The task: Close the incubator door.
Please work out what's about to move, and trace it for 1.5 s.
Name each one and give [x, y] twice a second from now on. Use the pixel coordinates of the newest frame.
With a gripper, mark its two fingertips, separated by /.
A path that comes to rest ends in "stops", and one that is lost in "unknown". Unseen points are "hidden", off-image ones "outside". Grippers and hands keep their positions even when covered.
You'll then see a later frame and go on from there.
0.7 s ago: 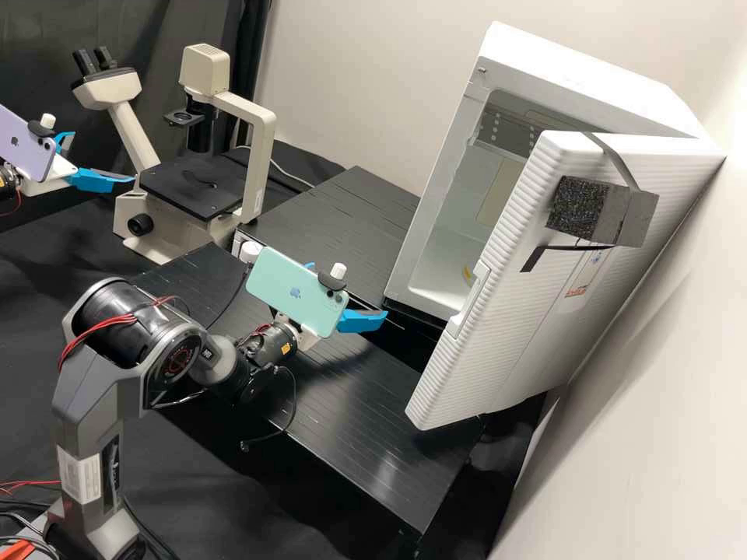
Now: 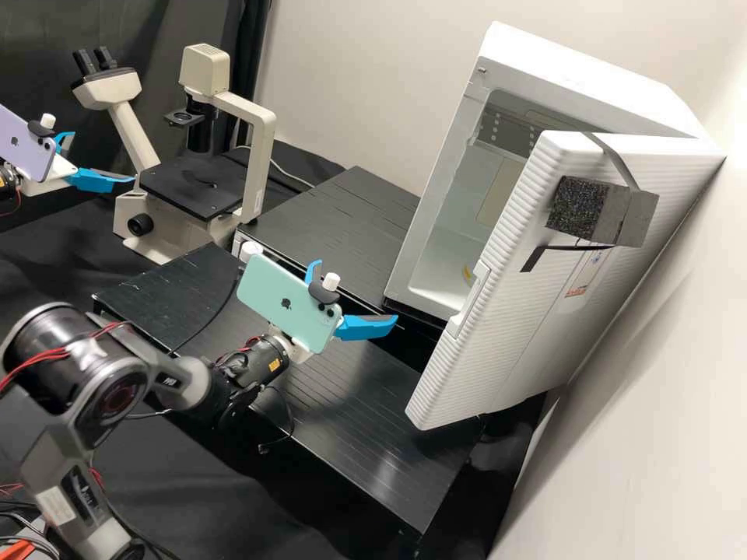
right gripper: [321, 260]/[398, 316] [329, 226]/[423, 303] [376, 258]/[456, 347] [423, 289]/[490, 391]

